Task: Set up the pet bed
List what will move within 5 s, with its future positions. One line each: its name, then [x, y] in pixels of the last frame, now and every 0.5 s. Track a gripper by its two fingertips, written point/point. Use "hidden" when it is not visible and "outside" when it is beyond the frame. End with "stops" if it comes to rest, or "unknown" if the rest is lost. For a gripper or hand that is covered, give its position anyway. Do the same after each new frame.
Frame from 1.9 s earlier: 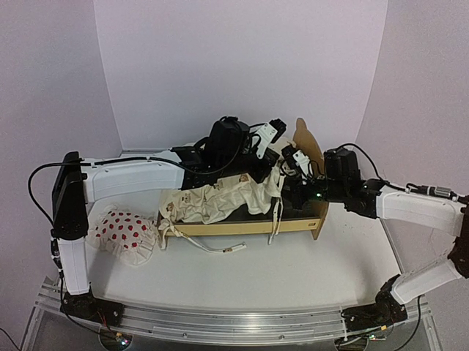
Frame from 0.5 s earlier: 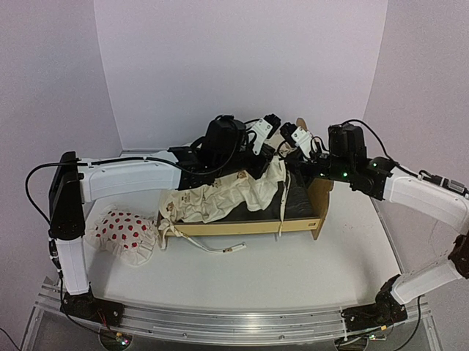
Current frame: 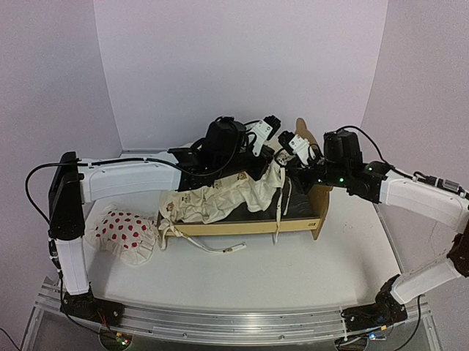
cream bear-print cushion with ties: [226, 181] [226, 181] [227, 181] [229, 182] [229, 183] [229, 183] [229, 183] [229, 183] [229, 183] [232, 184] [234, 185]
robot's left gripper: [271, 152]/[271, 152] [271, 153]/[271, 153] [272, 155]/[272, 155] [274, 166]/[275, 166] [275, 166]/[275, 166] [276, 164]/[276, 165] [276, 164]/[277, 164] [277, 165]/[277, 165] [277, 165]/[277, 165] [279, 171]/[280, 171] [287, 189]/[288, 190]
robot's right gripper: [281, 169]/[281, 169] [285, 190]/[285, 190] [288, 204]/[293, 201] [300, 214]/[316, 208] [305, 249]/[319, 245] [295, 243]/[310, 241] [289, 238]/[303, 236] [287, 232]/[297, 231] [291, 231]/[291, 231] [293, 247]/[293, 247] [309, 256]/[309, 256]

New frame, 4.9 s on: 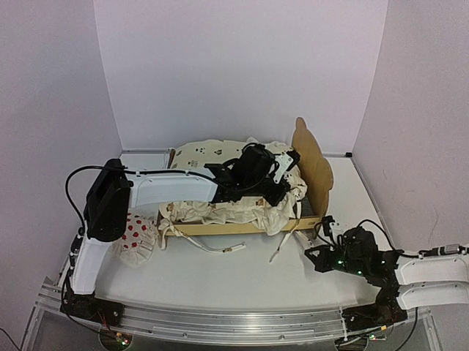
cream bear-print cushion with ties: [234, 185] [235, 187] [236, 188] [237, 191] [236, 190] [234, 185] [232, 178] [230, 172] stops
wooden pet bed frame: [248, 190] [248, 190] [248, 190] [250, 192] [249, 192] [246, 188] [242, 183] [239, 178] stops
robot's left gripper: [287, 187]/[287, 187] [283, 192]/[299, 207] [278, 214]/[298, 235] [264, 238]/[279, 254] [261, 245]/[273, 258] [232, 223]/[245, 234] [234, 231]/[247, 244] [240, 235]/[250, 244] [244, 246]/[244, 246] [242, 266]/[242, 266] [240, 265]/[240, 265]
robot's right gripper: [306, 252]/[306, 252] [318, 266]/[318, 266] [328, 268]/[328, 268] [339, 264]/[339, 264] [342, 266]/[342, 266] [329, 264]/[329, 264] [321, 273]/[321, 273] [310, 283]/[310, 283] [304, 282]/[304, 282] [280, 282]/[280, 282] [276, 281]/[278, 281]

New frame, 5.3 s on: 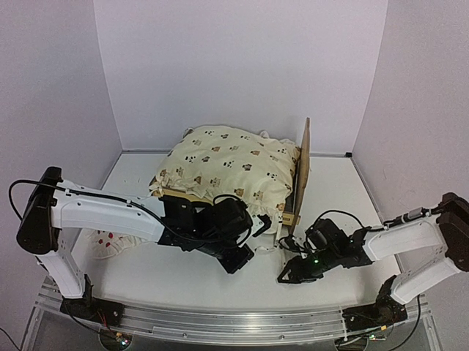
robot's left gripper: [247, 259]/[247, 259] [260, 261]/[261, 261] [241, 264]/[241, 265] [240, 276]/[241, 276] [283, 259]/[283, 259] [278, 276]/[278, 277] [254, 281]/[254, 281] [251, 282]/[251, 282] [251, 281]/[251, 282] [261, 278]/[261, 278] [258, 272]/[260, 274]
robot's right gripper: [279, 280]/[286, 279] [294, 277]/[308, 275] [297, 274]/[311, 272] [285, 273]/[291, 272] [296, 266]/[307, 265] [313, 264]/[325, 261] [286, 254]/[298, 251] [277, 243]/[288, 241] [280, 238]/[283, 237] [289, 231]/[289, 231] [294, 238]/[295, 237]

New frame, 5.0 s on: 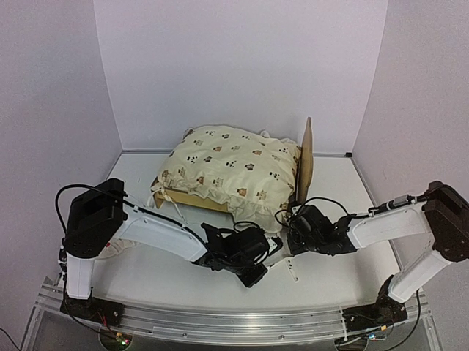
robot's left gripper: [259, 273]/[260, 274] [253, 268]/[263, 280] [269, 259]/[280, 274] [292, 272]/[299, 286] [294, 271]/[300, 284] [280, 273]/[287, 286] [288, 270]/[294, 282] [288, 270]/[295, 282] [287, 274]/[292, 283] [290, 278]/[290, 278] [287, 269]/[287, 269]
robot's right gripper: [294, 237]/[294, 237] [292, 240]/[303, 237] [305, 246]/[323, 242] [315, 247]/[334, 244] [321, 247]/[341, 243] [327, 226]/[349, 223] [327, 226]/[349, 223] [327, 226]/[349, 223] [327, 227]/[349, 224] [322, 229]/[343, 225] [315, 228]/[333, 226]

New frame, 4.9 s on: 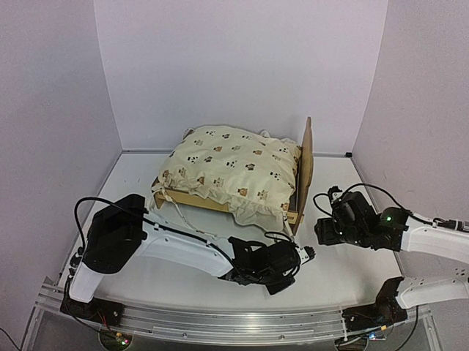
robot's left gripper: [286, 273]/[286, 274] [288, 261]/[288, 261] [284, 246]/[284, 247] [281, 249]/[282, 249] [281, 246]/[281, 247] [279, 225]/[279, 225] [282, 229]/[282, 230] [285, 231]/[285, 231] stops
robot's right gripper: [316, 229]/[335, 226] [312, 228]/[330, 227] [297, 237]/[310, 239] [292, 239]/[303, 242] [291, 238]/[293, 239] [292, 234]/[292, 234] [290, 234]/[291, 235] [292, 237]/[300, 238] [313, 243]/[317, 243] [293, 242]/[297, 242] [287, 236]/[293, 236]

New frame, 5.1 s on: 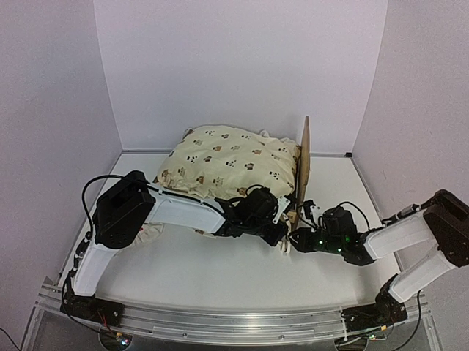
robot's left gripper: [286, 233]/[286, 233] [285, 234]/[285, 235] [286, 235]/[287, 235] [287, 235]/[287, 235] [288, 235]/[288, 235] [289, 238]/[289, 238] [286, 238]/[288, 239] [286, 234]/[287, 234] [287, 235]/[287, 235] [286, 235]/[287, 235] [267, 226]/[275, 232]
robot's right gripper: [287, 236]/[292, 236] [286, 239]/[293, 240] [284, 239]/[290, 240] [284, 239]/[289, 240] [283, 239]/[288, 240] [285, 237]/[285, 237] [288, 238]/[288, 238] [285, 236]/[289, 236] [278, 235]/[283, 236] [278, 238]/[278, 238] [289, 237]/[289, 237]

